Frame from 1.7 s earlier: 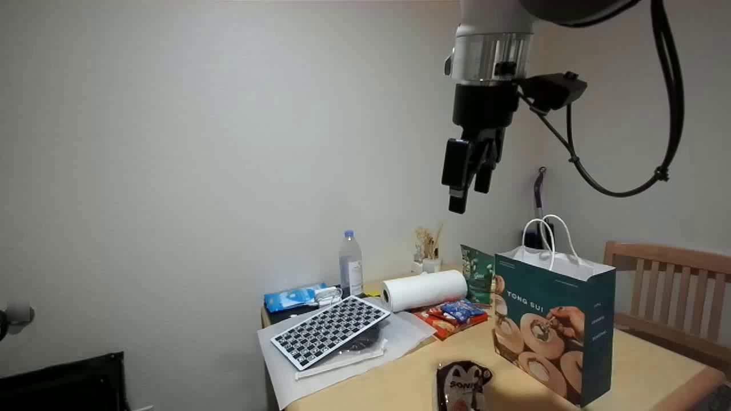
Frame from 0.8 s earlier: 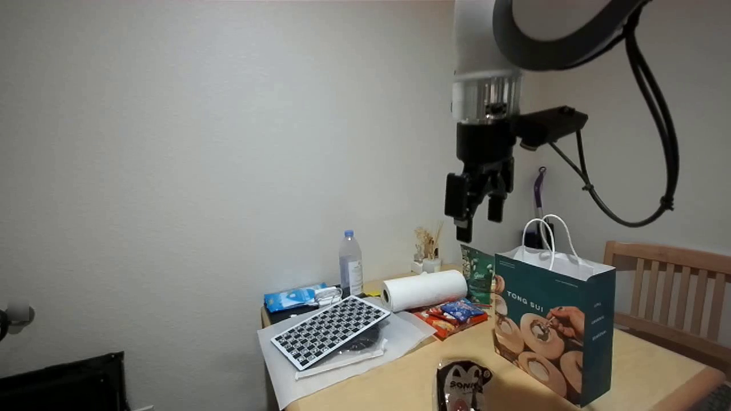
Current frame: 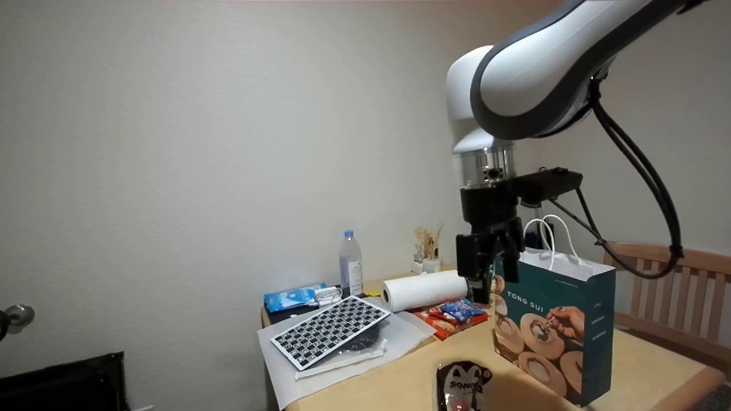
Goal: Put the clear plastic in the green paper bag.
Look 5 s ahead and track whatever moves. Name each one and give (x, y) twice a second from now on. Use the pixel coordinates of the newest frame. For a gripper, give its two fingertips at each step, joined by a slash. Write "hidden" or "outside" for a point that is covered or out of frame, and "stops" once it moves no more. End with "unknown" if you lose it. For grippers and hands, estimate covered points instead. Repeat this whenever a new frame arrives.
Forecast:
clear plastic snack packet with black print: (461, 395) (461, 395) (461, 395) (461, 395) (461, 395) (461, 395) (461, 395) (461, 396) (461, 398) (460, 382) (458, 356)
gripper: (512, 281)/(483, 300) (526, 349)/(487, 369) (515, 343)/(472, 360) (501, 345)/(455, 356) (500, 354)/(454, 367) (487, 377)/(446, 394) (480, 377)/(441, 397) (478, 380)/(445, 402) (466, 389)/(449, 401) (457, 397)/(457, 397) (453, 376)/(453, 376)

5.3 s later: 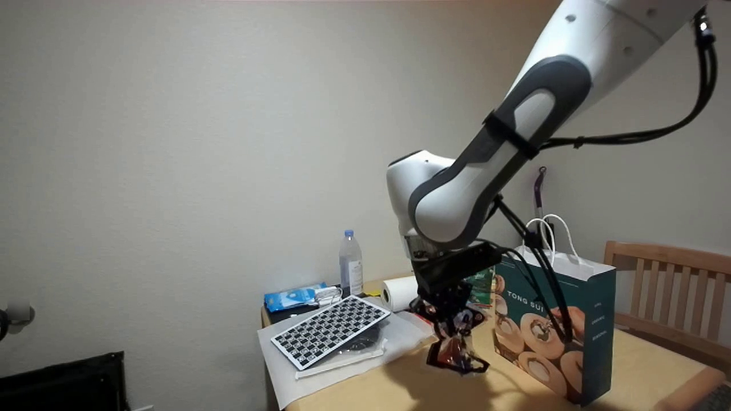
clear plastic snack packet with black print: (457, 341) (462, 312) (467, 283) (534, 251) (533, 232) (563, 201) (581, 199) (555, 226) (547, 239) (553, 244) hidden
gripper: (451, 335)/(451, 335) (453, 324)/(453, 324) (461, 274)/(461, 274) (532, 246)/(532, 246) (529, 223)/(528, 223) (563, 188)/(562, 188) (577, 189)/(577, 189) (551, 212)/(550, 212) (545, 225)/(545, 225) (551, 232)/(550, 232) (556, 229)/(537, 229)

